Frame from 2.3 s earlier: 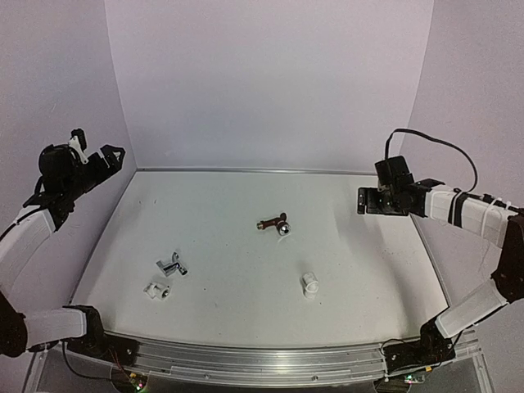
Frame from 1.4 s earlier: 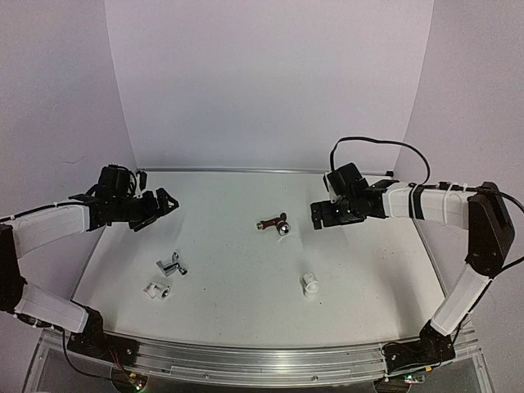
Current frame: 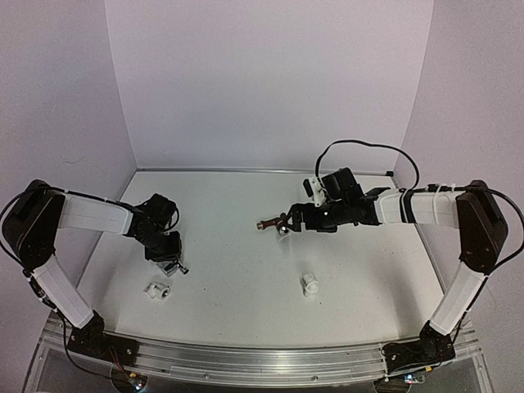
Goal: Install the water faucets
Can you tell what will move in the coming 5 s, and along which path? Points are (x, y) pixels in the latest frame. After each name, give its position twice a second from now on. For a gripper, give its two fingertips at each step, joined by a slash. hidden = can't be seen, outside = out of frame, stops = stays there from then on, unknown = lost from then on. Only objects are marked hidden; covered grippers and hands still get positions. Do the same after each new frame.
chrome faucet: (171, 266) (190, 233) (205, 220) (210, 222) (223, 234) (225, 232) (225, 230) (226, 229) (226, 222) (223, 220) (217, 221)
left gripper: (177, 261)/(163, 262) (195, 223)/(189, 227) (211, 205)/(208, 212) (216, 204)/(213, 211) (221, 189)/(222, 194) (225, 215)/(224, 221) (228, 217)/(227, 222) (231, 218)/(230, 224) (233, 213)/(232, 219) (230, 212)/(229, 218) (225, 213)/(224, 218)
right gripper: (290, 229)/(286, 216) (245, 229)/(243, 223) (217, 227)/(217, 223) (217, 225)/(218, 220) (231, 236)/(232, 231) (235, 232)/(236, 227) (235, 231)/(236, 225) (236, 229)/(236, 222) (237, 233)/(235, 226) (262, 242)/(265, 230) (284, 261)/(300, 249)

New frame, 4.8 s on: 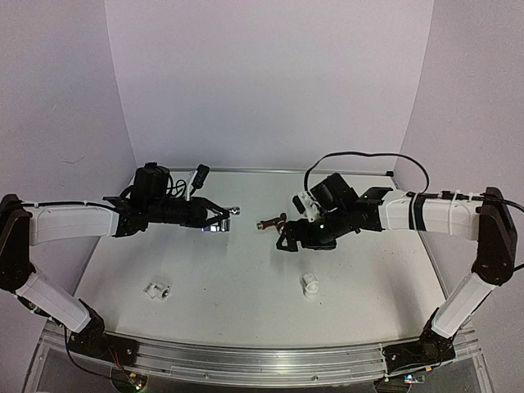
chrome faucet: (221, 219) (212, 223) (209, 222) (209, 222) (208, 220) (201, 210) (201, 193) (200, 184) stops
white plastic elbow fitting: (310, 285) (310, 285) (310, 285) (310, 286) (306, 282) (281, 214) (258, 189) (248, 170) (242, 168) (236, 167) (233, 165)
left gripper: (228, 211)/(228, 217) (221, 215)/(219, 220) (218, 214)/(215, 219) (218, 214)/(215, 219) (217, 213)/(215, 218) (209, 202)/(207, 207) (208, 183)/(206, 190) (208, 173)/(205, 180) stops
right gripper: (277, 248)/(283, 232) (294, 281)/(326, 274) (298, 293)/(322, 287) (301, 293)/(319, 288) (299, 287)/(315, 282) (277, 223)/(276, 210) (250, 201)/(253, 181) (240, 184)/(239, 162) (234, 182)/(233, 161) (228, 181)/(227, 160) (226, 178)/(224, 159)

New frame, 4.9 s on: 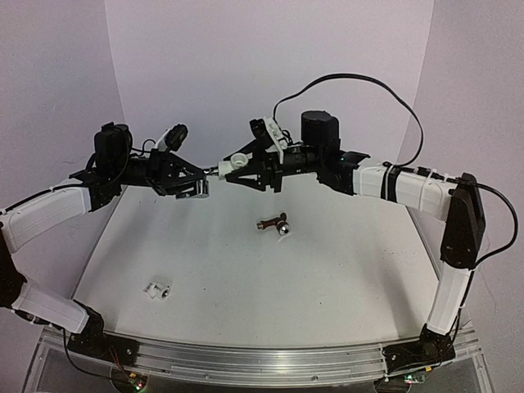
chrome faucet: (199, 182) (198, 179) (198, 187) (195, 188) (194, 186) (193, 184) (193, 183) (194, 183) (195, 186) (200, 202) (205, 212)
white plastic elbow fitting: (233, 165) (233, 161) (232, 171) (228, 168) (222, 163) (218, 160) (217, 161) (216, 163) (215, 168) (225, 182) (233, 192)
left gripper: (206, 171)/(204, 178) (205, 168)/(204, 174) (206, 177)/(204, 183) (203, 179)/(201, 185) (201, 177)/(200, 183) (200, 175)/(200, 182) (200, 175)/(200, 182) (201, 177)/(200, 184) (202, 181)/(200, 188) (208, 194)/(206, 201) (213, 203)/(212, 210)
right gripper: (226, 179)/(224, 160) (225, 174)/(224, 156) (224, 182)/(224, 166) (221, 178)/(220, 165) (216, 170)/(217, 160) (212, 165)/(213, 158) (209, 161)/(214, 163) (210, 171)/(219, 182) (214, 196)/(227, 212) (238, 205)/(245, 179) (241, 212)/(241, 177)

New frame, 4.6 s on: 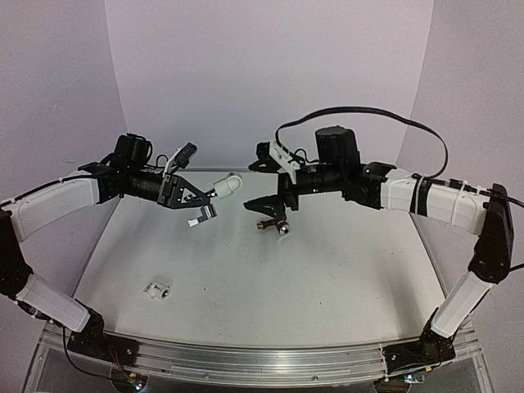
chrome faucet: (201, 206) (207, 215) (210, 220) (209, 218) (203, 211) (198, 205) (199, 207) (200, 216) (205, 220) (208, 223) (209, 220)
white plastic elbow fitting: (228, 185) (235, 194) (240, 200) (239, 199) (233, 194) (227, 192) (229, 201) (227, 201) (230, 202) (234, 204) (236, 201)
left gripper: (210, 197)/(208, 204) (215, 205)/(213, 212) (218, 210)/(217, 216) (218, 208)/(216, 214) (212, 202)/(211, 209) (207, 198)/(206, 204) (208, 203)/(207, 209) (208, 208)/(207, 215) (213, 211)/(211, 218) (216, 214)/(214, 220) (218, 212)/(216, 218)
right gripper: (244, 205)/(249, 168) (240, 214)/(238, 181) (237, 217)/(230, 190) (232, 211)/(227, 192) (224, 201)/(224, 187) (215, 190)/(221, 186) (219, 185)/(227, 202) (253, 176)/(263, 178) (265, 197)/(276, 172) (248, 210)/(249, 182) (234, 205)/(236, 189)

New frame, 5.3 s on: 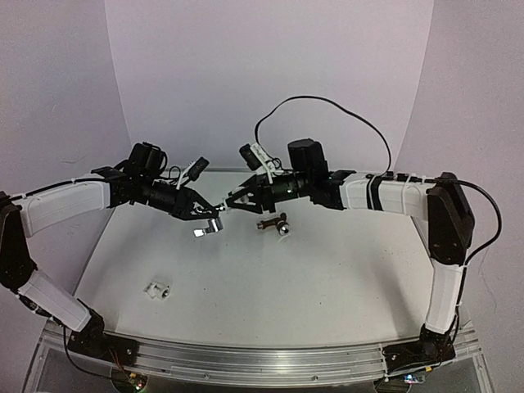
chrome faucet: (210, 219) (210, 196) (200, 222) (198, 232) (202, 238) (205, 241) (200, 231) (195, 222) (197, 229) (200, 239) (195, 235)
white plastic elbow fitting: (237, 199) (235, 187) (223, 207) (222, 215) (229, 223) (234, 228) (229, 218) (225, 208) (227, 215) (230, 226) (225, 222)
left gripper: (219, 210)/(217, 217) (219, 190)/(218, 196) (209, 215)/(207, 221) (207, 224)/(205, 230) (212, 229)/(209, 236) (215, 232)/(212, 239) (210, 223)/(208, 229) (205, 213)/(203, 220) (206, 220)/(204, 226) (209, 229)/(207, 236) (205, 226)/(203, 233)
right gripper: (226, 203)/(229, 193) (226, 178)/(236, 191) (241, 183)/(249, 202) (244, 192)/(246, 186) (231, 222)/(236, 204) (222, 243)/(228, 218) (229, 227)/(235, 204) (236, 210)/(241, 190) (240, 223)/(240, 190) (232, 238)/(228, 207) (220, 229)/(218, 210)

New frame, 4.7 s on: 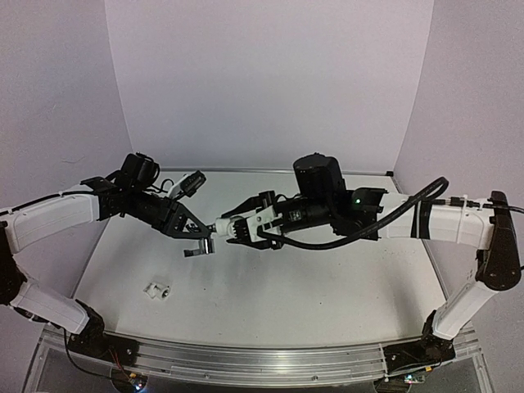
chrome faucet: (201, 240) (191, 231) (183, 225) (190, 230) (197, 235) (201, 241) (199, 236) (193, 221) (190, 215) (194, 225) (198, 234)
white plastic elbow fitting: (231, 228) (220, 218) (213, 210) (221, 217) (228, 223) (232, 229) (230, 224) (221, 210) (218, 203) (224, 214) (229, 222)
left gripper: (210, 231)/(208, 237) (201, 223)/(199, 229) (194, 217)/(193, 223) (201, 222)/(199, 228) (207, 227)/(206, 233) (211, 232)/(208, 239) (209, 228)/(207, 234) (202, 213)/(201, 220) (200, 207)/(199, 214) (204, 217)/(202, 224) (208, 226)/(206, 232)
right gripper: (227, 241)/(221, 216) (215, 221)/(215, 207) (206, 207)/(212, 199) (213, 227)/(220, 199) (219, 246)/(228, 199) (227, 244)/(231, 214) (224, 239)/(229, 215) (214, 221)/(222, 212) (217, 211)/(221, 205) (233, 229)/(235, 193) (230, 246)/(223, 210)

